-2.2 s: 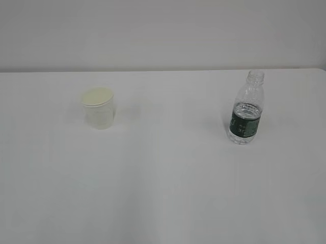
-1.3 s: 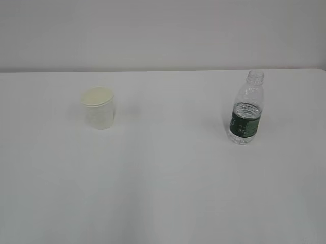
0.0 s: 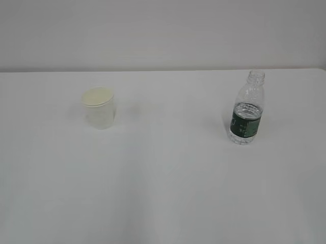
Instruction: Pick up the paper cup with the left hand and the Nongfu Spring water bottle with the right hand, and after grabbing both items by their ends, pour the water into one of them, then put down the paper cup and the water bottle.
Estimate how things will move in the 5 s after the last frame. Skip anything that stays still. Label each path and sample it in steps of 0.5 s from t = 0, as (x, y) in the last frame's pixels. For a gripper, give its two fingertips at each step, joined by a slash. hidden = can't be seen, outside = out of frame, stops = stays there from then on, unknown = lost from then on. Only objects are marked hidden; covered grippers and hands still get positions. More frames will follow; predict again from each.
robot's left gripper: outside outside outside outside outside/(11, 34) (15, 57)/(46, 57) (28, 62)/(56, 63) (17, 72)/(46, 73) (46, 127)/(71, 134) (55, 135)/(78, 143) (58, 135)/(80, 144)
robot's right gripper: outside outside outside outside outside outside (312, 75)/outside (305, 78)/outside (301, 121)/outside (277, 165)/(300, 160) (255, 148)/(287, 143)

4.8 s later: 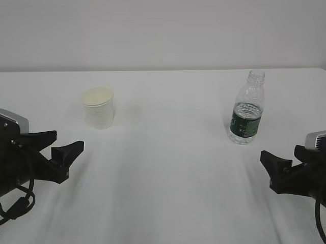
clear water bottle with green label: (247, 109) (247, 109) (247, 109) (247, 109) (247, 109) (247, 109) (248, 108) (250, 108) (252, 107) (260, 106) (268, 105)
robot's left gripper: (57, 135)/(79, 144) (58, 135)/(80, 143) (62, 135)/(83, 143) (63, 138)/(84, 145) stops
robot's right gripper: (264, 159)/(293, 154) (248, 142)/(278, 137) (237, 138)/(266, 133) (231, 128)/(259, 123) (228, 124)/(254, 120) (227, 120)/(253, 117) (230, 119)/(250, 117) (233, 119)/(247, 117) (235, 119)/(249, 117) (246, 114)/(261, 110) (256, 117)/(273, 113)

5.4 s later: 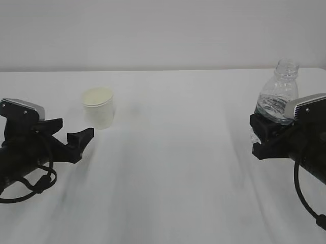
white paper cup: (98, 108) (98, 108) (98, 108) (98, 108) (98, 108) (98, 108) (99, 107) (100, 108) (105, 108) (117, 112) (146, 131)
robot's left gripper: (63, 124)/(90, 132) (74, 122)/(100, 129) (82, 116)/(106, 123) (86, 110)/(110, 116) (91, 110)/(114, 116) (93, 107)/(114, 113) (95, 107)/(113, 112) (96, 107)/(112, 112) (103, 107)/(118, 113) (117, 108)/(130, 115) (142, 129)/(152, 140)

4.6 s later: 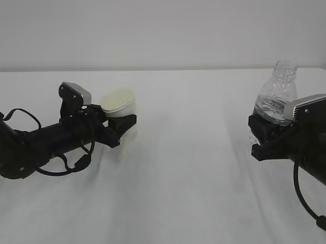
white paper cup: (120, 114) (152, 136) (170, 141) (175, 145) (184, 154) (203, 159) (212, 158) (227, 168) (227, 172) (228, 175) (229, 178)
clear water bottle with green label: (273, 106) (272, 107) (282, 98) (299, 90) (304, 95) (303, 103) (301, 109) (297, 120) (296, 124) (295, 128) (294, 132)
robot's left gripper: (121, 111)/(134, 118) (153, 133)/(162, 145) (177, 135)/(185, 149) (179, 140)/(186, 154) (185, 147)/(192, 162) (211, 154)/(217, 173) (216, 153)/(221, 172) (229, 163)/(235, 185) (229, 165)/(234, 187) (233, 167)/(237, 190) (233, 172)/(236, 195)
robot's right gripper: (251, 121)/(267, 116) (250, 122)/(266, 116) (257, 114)/(274, 108) (271, 107)/(289, 101) (279, 117)/(297, 110) (279, 122)/(297, 114) (280, 130)/(297, 119) (285, 138)/(299, 123) (291, 139)/(303, 121) (294, 139)/(304, 120) (296, 140)/(302, 120)

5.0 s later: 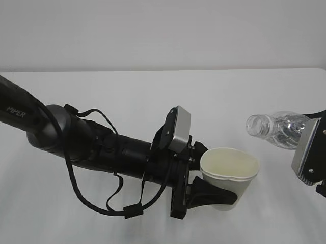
white paper cup: (229, 178) (229, 181) (233, 186) stops
robot's left gripper: (233, 172)/(236, 195) (233, 175)/(235, 199) (237, 180)/(240, 203) (240, 178)/(243, 202) stops
robot's right gripper: (296, 140)/(302, 120) (296, 140)/(301, 119) (297, 138)/(301, 118) (298, 137)/(300, 116) (298, 131)/(300, 110) (298, 128)/(300, 108) stops

